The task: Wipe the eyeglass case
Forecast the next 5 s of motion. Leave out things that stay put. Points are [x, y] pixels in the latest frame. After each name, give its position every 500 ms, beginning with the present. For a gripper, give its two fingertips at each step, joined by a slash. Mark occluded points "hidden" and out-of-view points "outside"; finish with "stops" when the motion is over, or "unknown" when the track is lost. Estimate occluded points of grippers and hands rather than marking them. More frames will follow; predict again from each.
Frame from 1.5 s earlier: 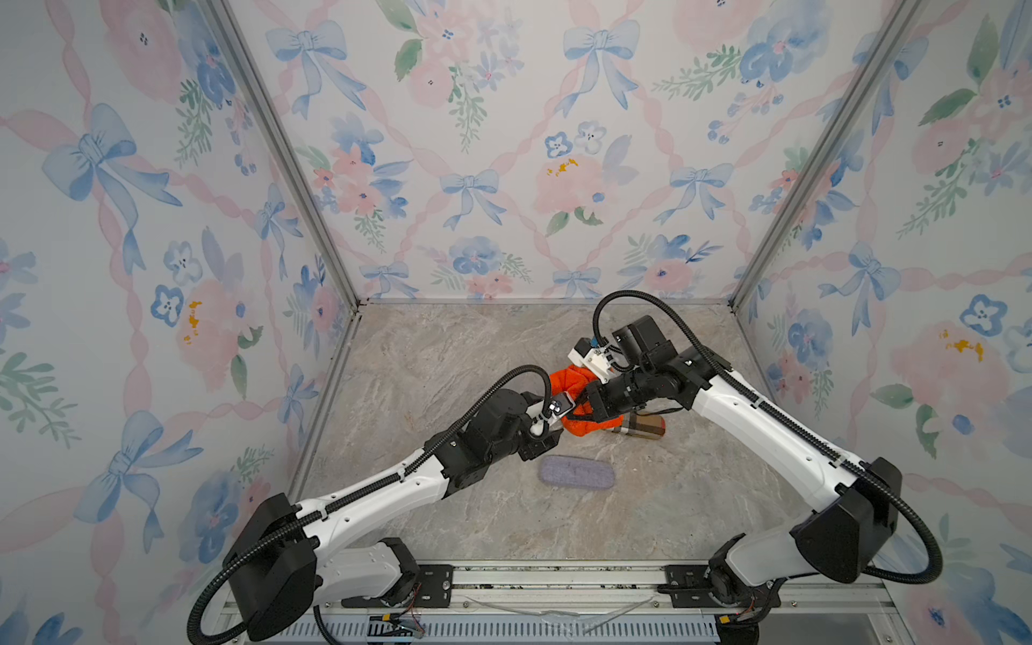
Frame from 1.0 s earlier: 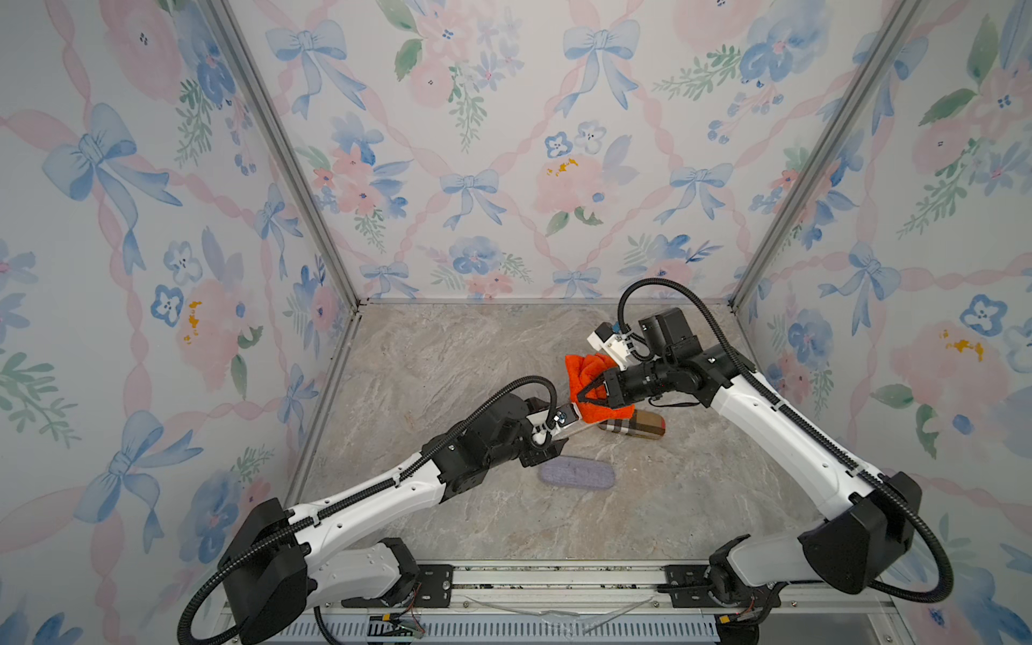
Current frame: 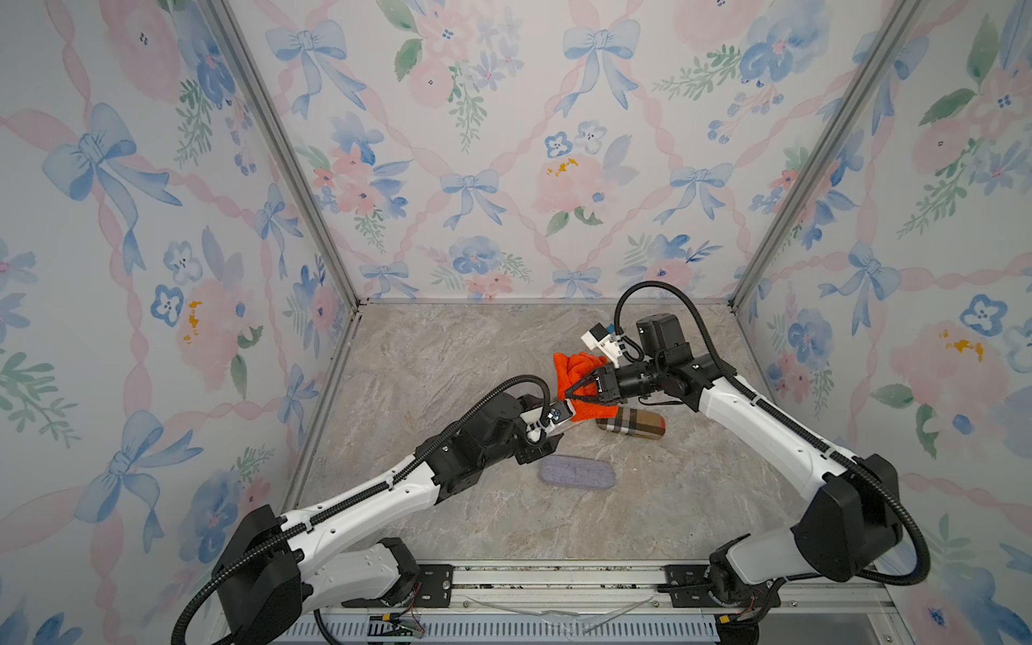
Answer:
grey marbled eyeglass case: [577, 411] [573, 403] [569, 395] [565, 389] [563, 392] [559, 396] [566, 394] [586, 419] [586, 419] [583, 413] [578, 410]
orange cloth: [584, 387] [584, 388] [584, 389] [583, 391] [578, 396] [570, 400] [604, 364] [623, 330] [608, 348] [589, 372] [576, 372]
robot's left gripper: [546, 403]/[561, 433] [533, 396]/[551, 424] [533, 375]/[553, 394] [543, 384]/[560, 397] [539, 386]/[557, 401] [538, 388]/[556, 403] [534, 393]/[552, 409] [556, 416]/[570, 448] [565, 399]/[568, 427] [562, 402]/[561, 428] [554, 397]/[554, 424]
robot's right gripper: [565, 397]/[566, 397] [601, 381]/[602, 381] [608, 399]/[608, 399] [574, 396]/[575, 395] [561, 406]/[562, 405] [560, 406]/[561, 405] [598, 373]/[600, 373] [620, 332]/[621, 332] [585, 357]/[585, 358] [590, 386]/[591, 387] [606, 391]/[607, 391]

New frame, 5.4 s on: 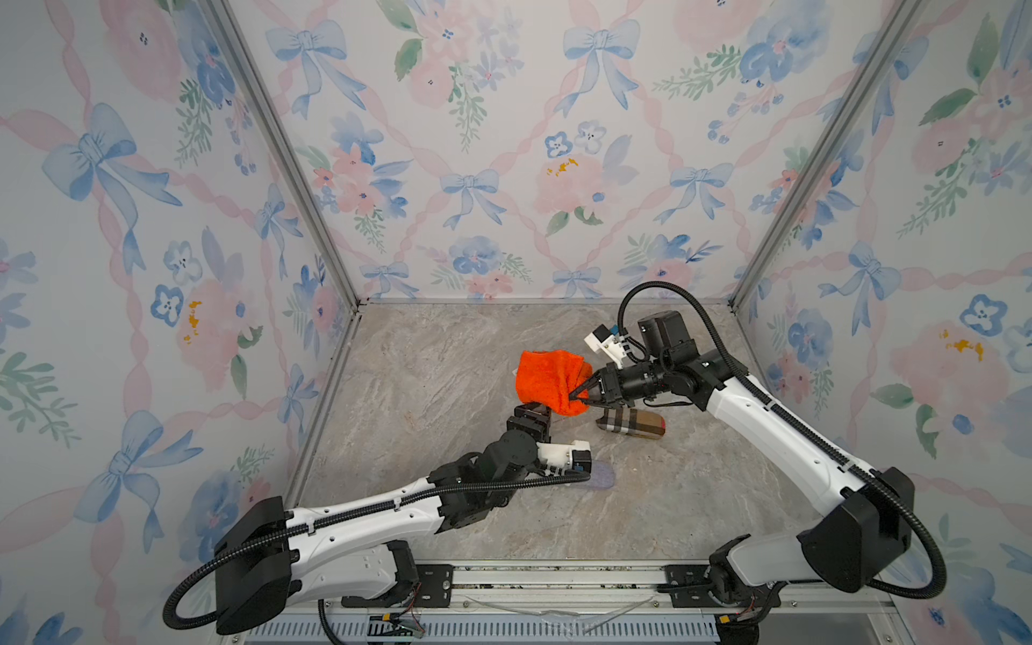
grey marbled eyeglass case: [572, 413] [559, 407] [562, 409] [551, 398] [546, 385] [554, 384] [560, 376] [563, 360] [585, 348] [596, 346] [590, 342]
orange cloth: [553, 381] [627, 393] [609, 368] [597, 368] [590, 356] [589, 347] [608, 338] [641, 329] [632, 354] [628, 352] [608, 371]
robot's left gripper: [549, 400]/[549, 426] [529, 400]/[537, 429] [534, 405]/[549, 437] [524, 396]/[542, 427] [518, 386]/[539, 416] [538, 398]/[557, 431] [528, 385]/[549, 416] [529, 374]/[552, 400] [562, 364]/[574, 366] [581, 374]/[589, 371] [579, 372]/[587, 368]
robot's right gripper: [572, 398]/[572, 398] [635, 386]/[636, 386] [610, 379]/[610, 380] [597, 381]/[597, 381] [591, 366]/[590, 367] [592, 358]/[592, 358] [591, 354]/[590, 355] [613, 342]/[612, 342] [634, 378]/[634, 377] [602, 368]/[602, 367] [588, 387]/[588, 385]

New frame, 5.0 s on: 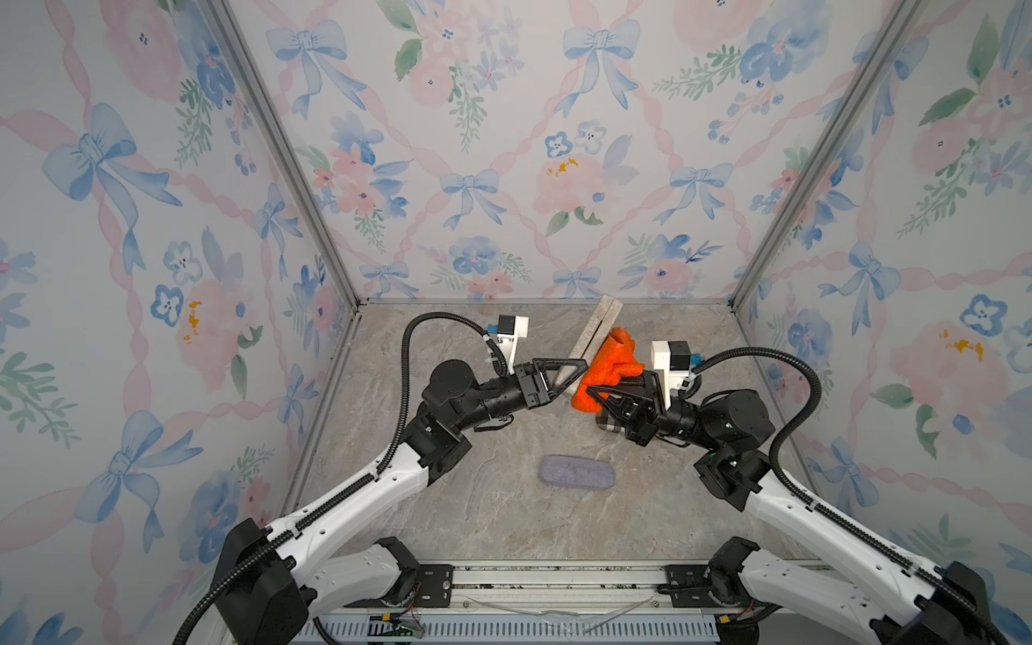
grey marbled eyeglass case: [590, 342] [580, 335] [582, 339] [580, 340] [578, 342] [573, 347] [560, 362] [550, 377] [543, 392] [547, 402] [553, 406]
orange cloth: [608, 371] [603, 360] [597, 372] [598, 367] [599, 361] [604, 339] [622, 315] [629, 338] [624, 357] [630, 369] [634, 373]
robot's left gripper: [579, 372]/[587, 368] [575, 366]/[581, 361] [574, 368]/[580, 363] [575, 371]/[581, 366] [575, 370]/[581, 365] [570, 374]/[575, 368] [556, 395]/[564, 391] [537, 397]/[562, 395] [514, 417]/[541, 414] [514, 433]/[544, 427] [525, 437]/[555, 427]
robot's right gripper: [588, 387]/[588, 385] [581, 380]/[581, 378] [581, 386]/[581, 384] [577, 392]/[577, 390] [599, 336]/[599, 335] [590, 349]/[590, 348] [613, 318]/[613, 317] [616, 347]/[616, 347] [609, 367]/[610, 367] [613, 380]/[614, 380] [621, 383]/[622, 382]

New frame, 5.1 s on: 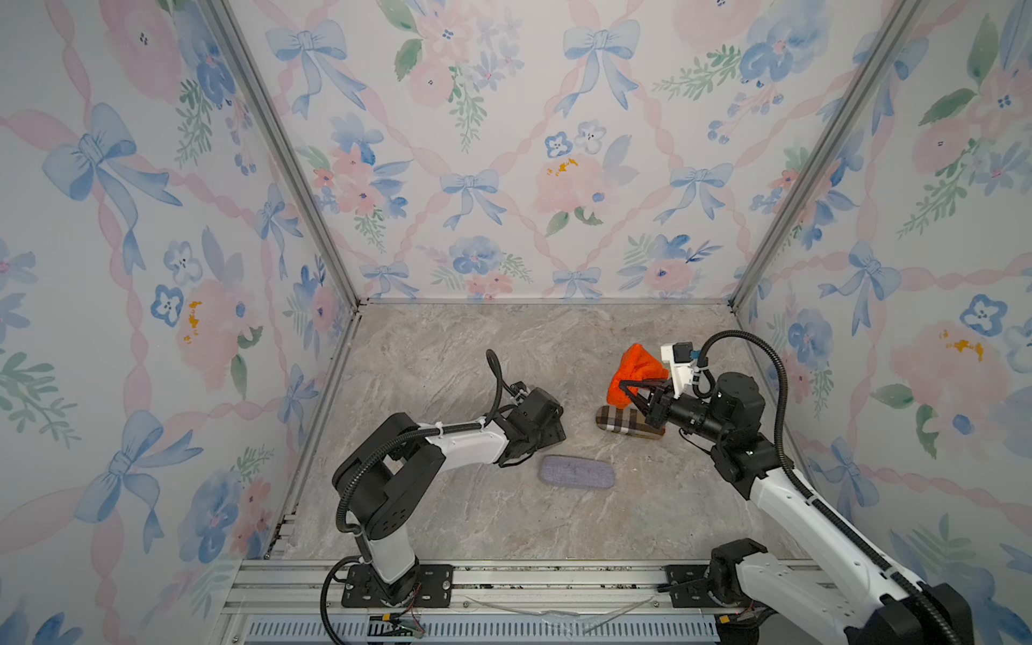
orange cloth: [635, 374] [639, 372] [647, 368] [650, 361] [648, 364] [647, 362] [642, 363] [629, 364] [582, 388] stops
robot's left gripper: [530, 438]/[559, 427] [566, 425]/[591, 410] [567, 397]/[590, 419] [553, 381]/[558, 411] [550, 388]/[551, 416] [539, 391]/[541, 417] [532, 402]/[536, 424] [532, 411]/[539, 436] [546, 402]/[557, 430] [543, 398]/[556, 426] [537, 393]/[552, 420]
robot's right gripper: [621, 383]/[622, 382] [623, 382]/[624, 381] [631, 376]/[632, 376] [637, 368]/[638, 368] [637, 369]/[638, 369] [635, 366]/[636, 366] [635, 367]/[635, 367] [625, 367]/[625, 367] [579, 395]/[580, 395] [583, 391]/[584, 391] [597, 392]/[598, 392]

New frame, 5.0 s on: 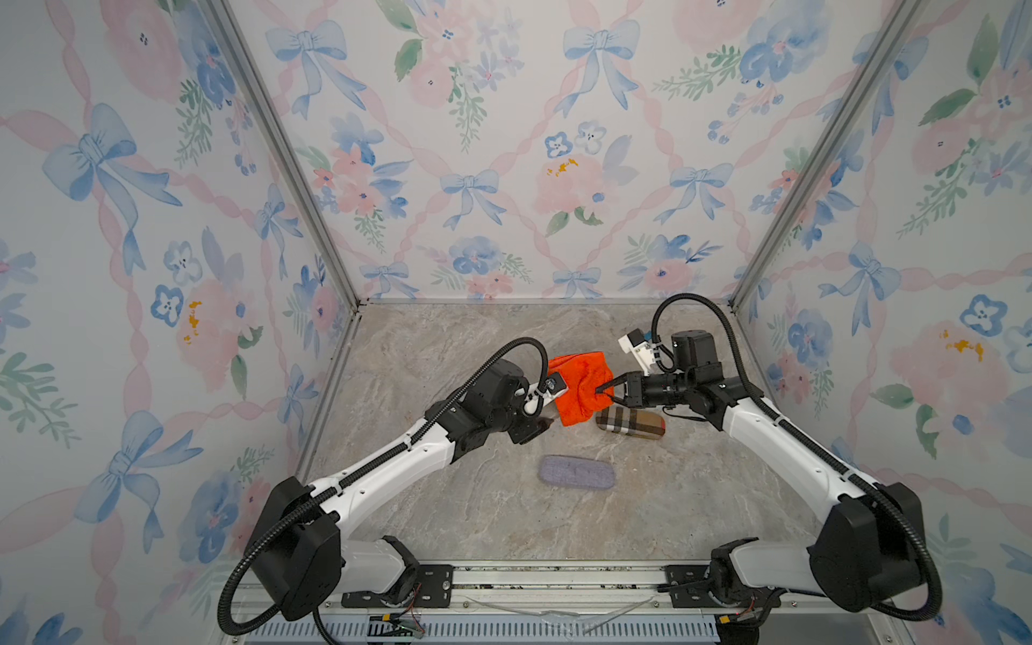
grey marbled eyeglass case: [561, 402] [559, 401] [568, 393] [579, 412] [579, 409] [579, 408] [579, 410] [575, 397] [572, 385] stops
orange cloth: [580, 385] [561, 390] [621, 355] [631, 334] [600, 369] [580, 371] [575, 376] [621, 374] [635, 384] [619, 387] [607, 393]
robot's left gripper: [537, 394]/[551, 421] [533, 393]/[549, 420] [540, 381]/[556, 411] [556, 400]/[558, 427] [555, 395]/[558, 420] [556, 393]/[559, 418] [556, 395]/[558, 420] [556, 396]/[558, 421] [529, 365]/[549, 392] [559, 389]/[578, 411] [560, 393]/[578, 411]
robot's right gripper: [595, 393]/[596, 393] [569, 397]/[570, 397] [640, 363]/[641, 363] [616, 339]/[616, 339] [616, 370]/[617, 371] [580, 381]/[581, 382] [605, 385]/[606, 385] [628, 380]/[629, 380] [656, 377]/[657, 377] [593, 405]/[594, 404] [589, 405]/[590, 403]

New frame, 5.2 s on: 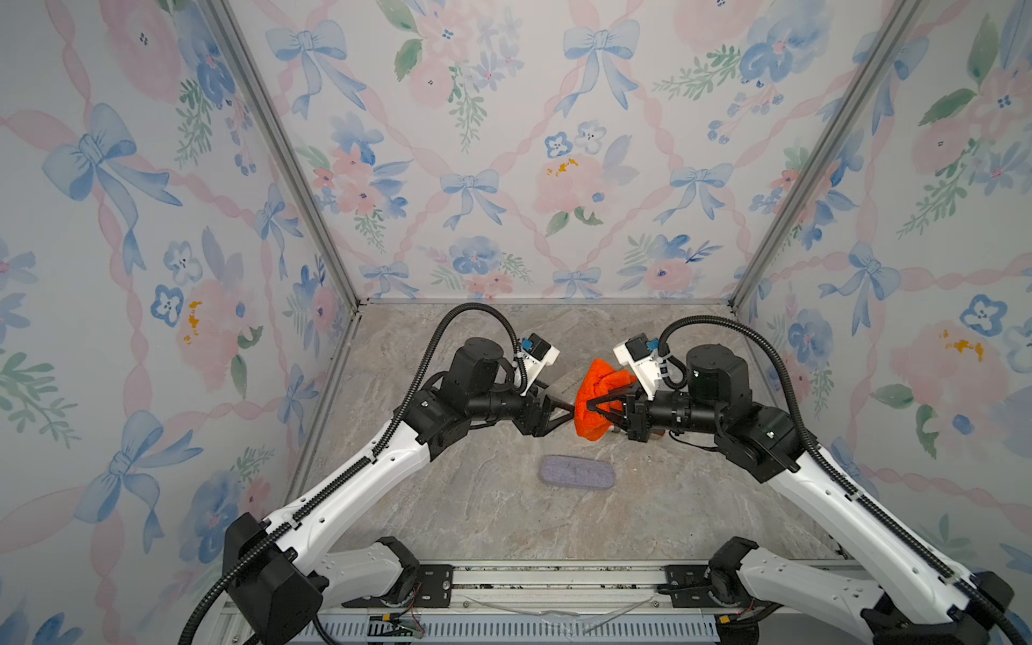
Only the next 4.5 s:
grey marbled eyeglass case: [577, 389] [582, 396] [579, 395] [566, 392] [564, 398] [568, 406] [568, 409] [564, 404] [552, 386] [555, 342]
orange cloth: [601, 398] [638, 350] [645, 348] [621, 352] [614, 357] [613, 361] [609, 362] [600, 355] [605, 363] [622, 372]
robot's left gripper: [559, 396]/[577, 413] [552, 409]/[567, 430] [551, 404]/[561, 425] [543, 409]/[555, 428] [539, 398]/[552, 415] [542, 415]/[550, 440] [539, 415]/[549, 437] [537, 412]/[547, 435] [526, 396]/[541, 416] [530, 355]/[545, 365]
robot's right gripper: [589, 402]/[590, 401] [637, 359]/[638, 359] [644, 360]/[644, 359] [608, 368]/[608, 368] [608, 376]/[608, 376] [608, 379]/[608, 378] [606, 385]/[606, 385] [598, 371]/[598, 371] [599, 376]/[599, 377] [631, 383]/[631, 382]

